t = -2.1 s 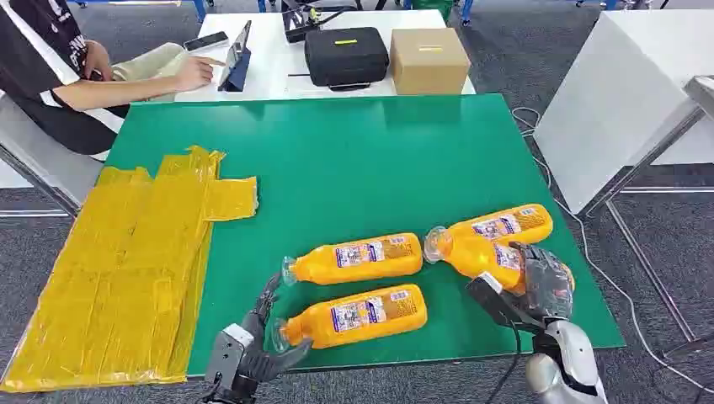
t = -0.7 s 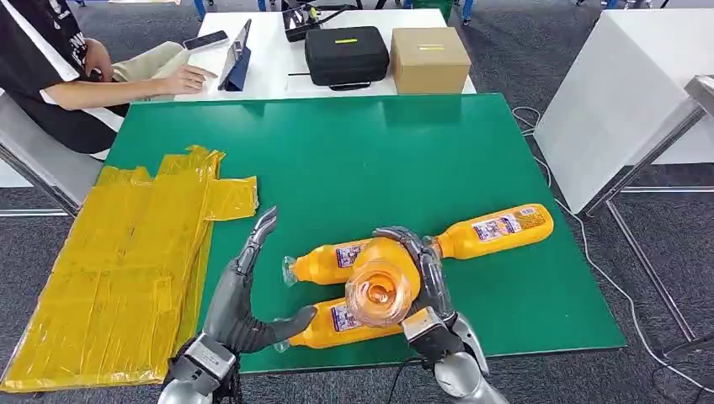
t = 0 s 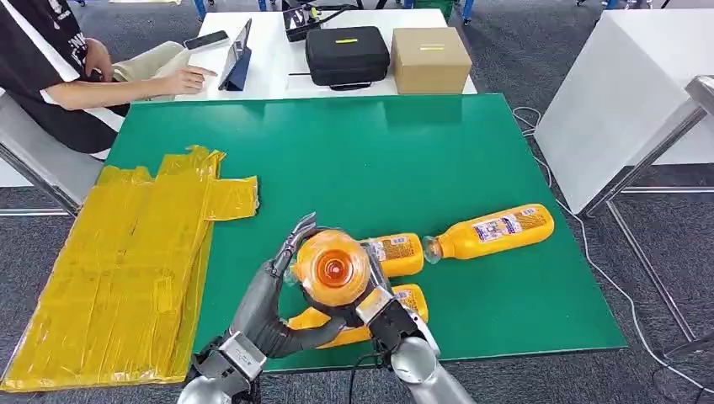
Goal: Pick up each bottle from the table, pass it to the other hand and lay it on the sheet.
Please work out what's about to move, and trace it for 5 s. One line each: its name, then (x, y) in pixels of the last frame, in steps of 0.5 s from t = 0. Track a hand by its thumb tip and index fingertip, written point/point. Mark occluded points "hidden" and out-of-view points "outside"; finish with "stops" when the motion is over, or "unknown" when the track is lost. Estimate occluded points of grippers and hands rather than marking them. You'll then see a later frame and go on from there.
orange detergent bottle: (334, 270) (319, 262) (305, 254) (305, 255) (306, 268) (313, 282) (329, 280) (322, 270) (312, 264) (306, 264) (300, 264)
left robot hand: (343, 321)/(315, 214) (336, 311)/(301, 206) (326, 305)/(290, 200) (324, 305)/(290, 196) (324, 315)/(289, 196) (322, 320)/(285, 194) (324, 318)/(287, 198) (328, 314)/(290, 198) (331, 314)/(293, 196) (328, 307)/(290, 189) (324, 296)/(285, 179)
right robot hand: (305, 295)/(318, 230) (287, 284)/(315, 232) (280, 278)/(305, 231) (275, 280)/(304, 231) (280, 293)/(303, 237) (294, 314)/(308, 246) (310, 314)/(323, 245) (313, 303)/(320, 235) (308, 297)/(309, 230) (296, 298)/(298, 230) (283, 299)/(290, 227)
person's right hand: (201, 71)/(218, 74) (200, 71)/(215, 75) (202, 70)/(220, 74) (201, 70)/(218, 75) (194, 65)/(208, 69) (198, 38)/(209, 39) (224, 9)/(235, 5) (229, 15)/(240, 12) (229, 16)/(240, 12) (212, 12)/(223, 10) (180, 5)/(192, 5)
person's left hand: (89, 76)/(108, 80) (89, 76)/(108, 80) (89, 76)/(108, 80) (90, 76)/(108, 81) (98, 78)/(113, 85) (116, 83)/(127, 88) (121, 81)/(132, 88) outside outside outside outside

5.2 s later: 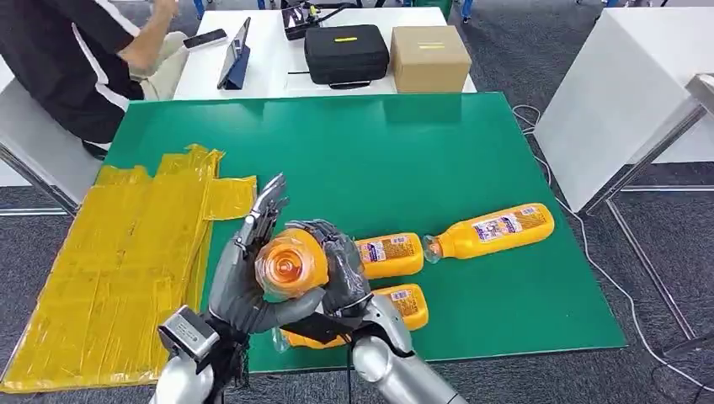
orange detergent bottle: (297, 263) (330, 266) (378, 261) (395, 262) (362, 261) (335, 256) (297, 258) (282, 266) (281, 277) (284, 279) (287, 279)
left robot hand: (322, 291)/(282, 174) (318, 305)/(286, 191) (311, 308)/(273, 206) (307, 308)/(268, 210) (313, 311)/(272, 213) (324, 311)/(281, 211) (310, 308)/(272, 202) (301, 310)/(267, 199) (303, 314)/(273, 200) (305, 315)/(278, 214) (306, 316)/(282, 231)
right robot hand: (277, 299)/(287, 225) (312, 296)/(316, 228) (339, 273)/(352, 224) (352, 269)/(367, 223) (337, 288)/(343, 221) (318, 289)/(322, 215) (275, 284)/(295, 228) (267, 292)/(285, 234) (276, 308)/(278, 241) (283, 311)/(274, 241) (287, 310)/(271, 239)
person's right hand: (165, 2)/(177, 2) (129, 58)/(142, 55) (107, 25)/(121, 13) (60, 5)/(75, 1) (78, 4)/(91, 0) (85, 1)/(98, 0) outside outside outside outside outside
person's left hand: outside (121, 27)/(142, 31) (91, 11)/(107, 7) outside outside outside outside outside outside outside (187, 27)/(203, 22)

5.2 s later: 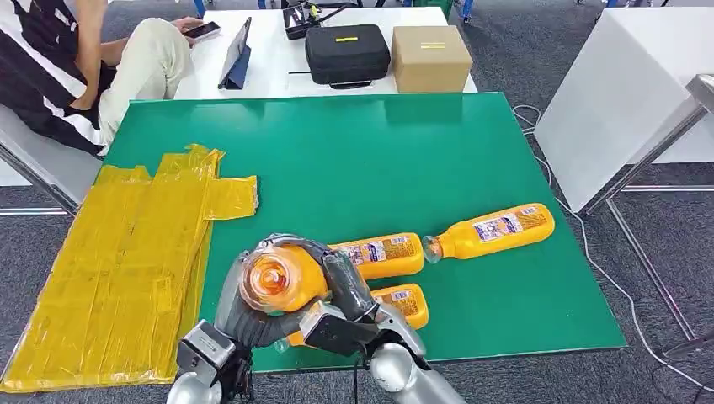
orange detergent bottle: (288, 279) (279, 281) (269, 283) (238, 280) (192, 273) (145, 267) (141, 267) (147, 269) (153, 268) (159, 252) (173, 250)
left robot hand: (307, 316)/(283, 238) (302, 309)/(281, 242) (298, 302)/(278, 246) (272, 297)/(256, 244) (234, 294)/(222, 238) (195, 291)/(189, 232) (190, 289)/(189, 234) (193, 289)/(198, 238) (196, 287)/(206, 240) (200, 282)/(211, 236) (222, 290)/(235, 235)
right robot hand: (289, 309)/(270, 238) (305, 297)/(312, 223) (321, 285)/(354, 209) (339, 281)/(382, 207) (357, 283)/(401, 214) (375, 285)/(420, 221) (382, 282)/(427, 218) (387, 276)/(432, 212) (391, 275)/(434, 211) (391, 290)/(429, 227) (393, 294)/(431, 231)
person's right hand: outside outside (236, 9)/(251, 4) (233, 8)/(247, 4) (228, 7)/(241, 3) (223, 6)/(235, 2) (219, 5)/(231, 2) (216, 5)/(227, 1) (214, 4)/(225, 1) (217, 4)/(228, 1) (172, 6)/(186, 4)
person's left hand: (187, 27)/(203, 22) outside outside outside outside (154, 6)/(170, 3) (153, 5)/(169, 3) (152, 5)/(168, 3) (152, 4)/(168, 3) (154, 4)/(169, 3) (163, 5)/(175, 8)

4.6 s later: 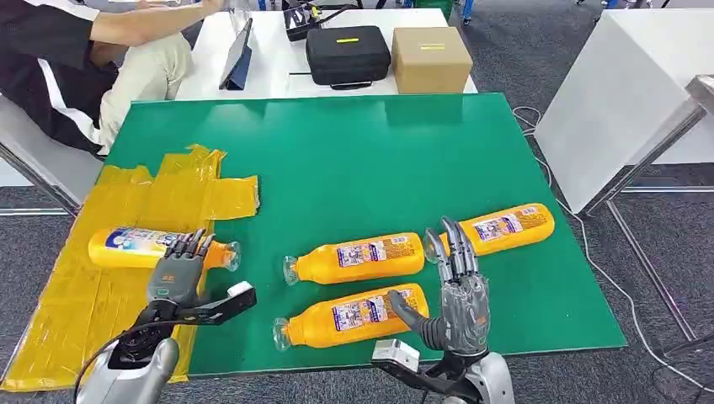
orange detergent bottle: (161, 249) (176, 250) (176, 253) stops
left robot hand: (201, 281)/(212, 235) (228, 292)/(241, 234) (254, 306)/(235, 238) (265, 313)/(232, 241) (266, 316)/(231, 244) (267, 319)/(230, 246) (269, 320)/(232, 246) (272, 320)/(236, 246) (275, 319)/(240, 246) (281, 316)/(247, 242) (284, 318)/(251, 244)
right robot hand: (390, 292)/(428, 230) (394, 295)/(432, 231) (411, 298)/(437, 237) (432, 290)/(451, 233) (457, 275)/(472, 221) (481, 259)/(493, 209) (493, 254)/(502, 207) (495, 255)/(503, 211) (498, 256)/(505, 215) (500, 260)/(509, 221) (493, 263)/(511, 225)
person's right hand: (218, 4)/(229, 1) (161, 7)/(175, 4) (165, 8)/(181, 8) (164, 8)/(179, 9) (160, 7)/(173, 6) (155, 5)/(168, 4) (154, 6)/(166, 5) (155, 9)/(168, 7) stops
person's left hand: (154, 4)/(170, 3) (165, 6)/(176, 9) (173, 6)/(187, 22) (175, 8)/(190, 24) (172, 9)/(186, 19) (169, 11)/(182, 14) (168, 12)/(182, 14) (170, 14)/(184, 16) stops

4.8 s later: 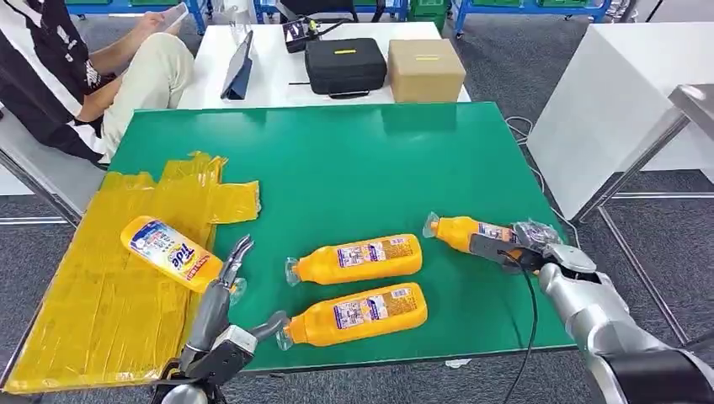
orange detergent bottle: (490, 241) (481, 236) (465, 237) (447, 241) (433, 246) (354, 250) (343, 248) (330, 252) (325, 259) (323, 263) (319, 268)
left robot hand: (284, 316)/(252, 241) (284, 321)/(250, 249) (283, 325)/(253, 256) (288, 320)/(264, 247) (291, 317)/(271, 240) (327, 339)/(314, 253) (330, 329)/(311, 250) (323, 313)/(296, 237) (328, 320)/(292, 244) (332, 323)/(297, 238) (336, 318)/(312, 219)
right robot hand: (500, 262)/(514, 224) (484, 264)/(506, 227) (461, 270)/(489, 231) (430, 270)/(466, 228) (412, 278)/(452, 234) (340, 283)/(377, 231) (321, 281)/(363, 230) (311, 285)/(351, 234) (306, 294)/(344, 238) (300, 299)/(340, 241) (295, 303)/(330, 243)
person's left hand: (168, 21)/(182, 23) (172, 16)/(186, 16) (175, 11)/(190, 10) stops

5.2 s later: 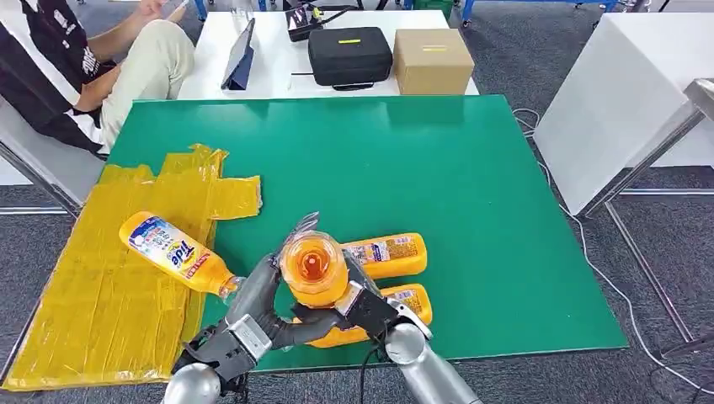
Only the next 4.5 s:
orange detergent bottle: (316, 271) (309, 279) (309, 285) (310, 291) (310, 295) (309, 291) (241, 277) (190, 268) (182, 267) (175, 266)
left robot hand: (338, 316)/(318, 213) (335, 321)/(318, 212) (336, 325)/(316, 226) (338, 329)/(313, 241) (339, 331)/(311, 252) (340, 328)/(307, 249) (279, 302)/(250, 236) (228, 289)/(214, 231) (209, 293)/(214, 237) (191, 297)/(213, 243)
right robot hand: (293, 307)/(325, 246) (288, 315)/(319, 251) (292, 320)/(314, 251) (296, 326)/(309, 251) (299, 330)/(306, 251) (304, 325)/(304, 247) (343, 310)/(360, 232) (371, 301)/(402, 222) (377, 298)/(408, 221) (383, 295)/(414, 219)

